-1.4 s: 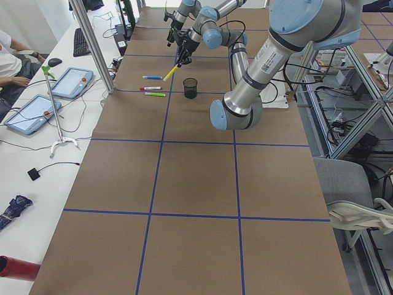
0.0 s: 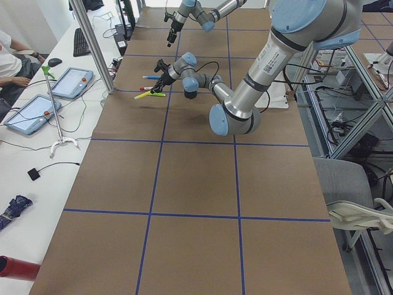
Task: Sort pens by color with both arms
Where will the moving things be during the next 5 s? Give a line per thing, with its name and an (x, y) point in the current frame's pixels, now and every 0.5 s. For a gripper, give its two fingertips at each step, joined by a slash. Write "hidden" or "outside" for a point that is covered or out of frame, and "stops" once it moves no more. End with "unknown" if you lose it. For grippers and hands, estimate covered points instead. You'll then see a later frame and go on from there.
yellow pen: (144, 95) (146, 99) (148, 103) (148, 103) (148, 103) (148, 103) (148, 103) (148, 103) hidden hidden hidden
robot's left gripper: (152, 93)/(152, 91) (151, 94)/(151, 92) (151, 94)/(154, 88) (157, 97)/(161, 88) (148, 116)/(154, 105) (139, 150)/(147, 135) (144, 171)/(152, 153) (151, 178)/(159, 160) (151, 177)/(159, 158) (150, 173)/(158, 155) (149, 170)/(158, 152)
robot's right gripper: (169, 47)/(168, 42) (169, 48)/(168, 42) (169, 48)/(168, 42) (170, 42)/(170, 37) (173, 26)/(172, 21) (179, 11)/(178, 6) (184, 6)/(183, 1) stops

